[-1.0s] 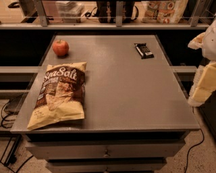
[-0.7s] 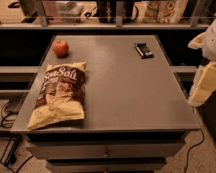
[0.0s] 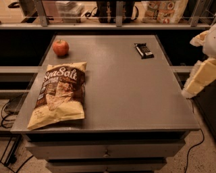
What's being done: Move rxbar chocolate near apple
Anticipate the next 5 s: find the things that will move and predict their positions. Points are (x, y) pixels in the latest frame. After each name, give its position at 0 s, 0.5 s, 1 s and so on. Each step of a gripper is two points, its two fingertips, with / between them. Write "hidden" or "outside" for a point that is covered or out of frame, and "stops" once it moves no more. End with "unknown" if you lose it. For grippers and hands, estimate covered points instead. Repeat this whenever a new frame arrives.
robot gripper with yellow fingers: (186, 95)/(186, 86) (174, 81)/(175, 73) (166, 74)/(167, 67) (160, 71)/(161, 64) (154, 68)/(156, 62) (145, 60)/(147, 54) (137, 58)/(140, 51) (129, 58)/(134, 52) (126, 59)/(131, 53) (129, 58)/(133, 53) (131, 57)/(136, 52)

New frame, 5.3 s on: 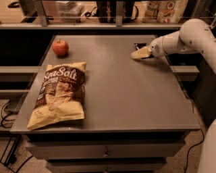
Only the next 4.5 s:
black rxbar chocolate bar: (144, 51) (134, 52) (125, 51) (115, 47) (100, 39) (81, 37) (73, 37) (70, 40) (72, 49) (74, 58)
robot gripper with yellow fingers: (133, 56)/(137, 52) (131, 54)/(133, 51) (125, 48)/(126, 47) (115, 41)/(116, 40) (98, 32)/(100, 30) (79, 30)/(81, 28) (71, 30)/(72, 28) (68, 33)/(69, 31) (66, 40)/(69, 36) (65, 46)/(69, 40)

